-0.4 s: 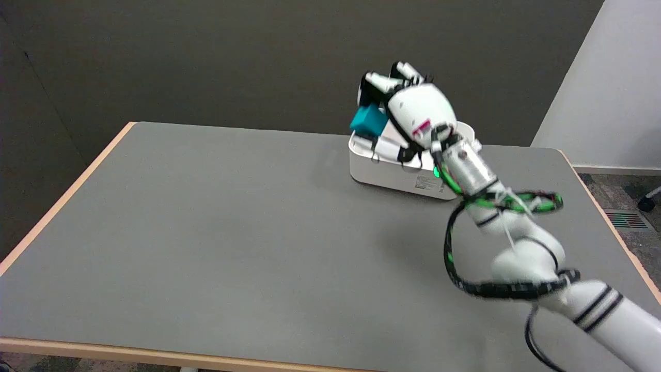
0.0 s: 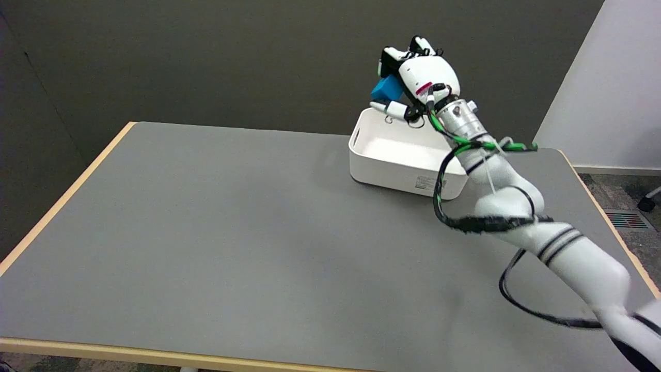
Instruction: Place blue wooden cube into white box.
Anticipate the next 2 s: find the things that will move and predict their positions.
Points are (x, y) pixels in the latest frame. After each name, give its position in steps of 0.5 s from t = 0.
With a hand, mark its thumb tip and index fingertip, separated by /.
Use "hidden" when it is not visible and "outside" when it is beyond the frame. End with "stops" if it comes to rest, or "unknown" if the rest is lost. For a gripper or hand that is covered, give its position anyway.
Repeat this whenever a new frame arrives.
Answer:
blue wooden cube: (388, 90) (427, 100) (430, 127) hidden (427, 186)
five-fingered robot hand: (372, 104)/(382, 76) (412, 110)/(424, 88) (424, 138)/(428, 115) (412, 157)/(424, 111) (407, 138)/(422, 92)

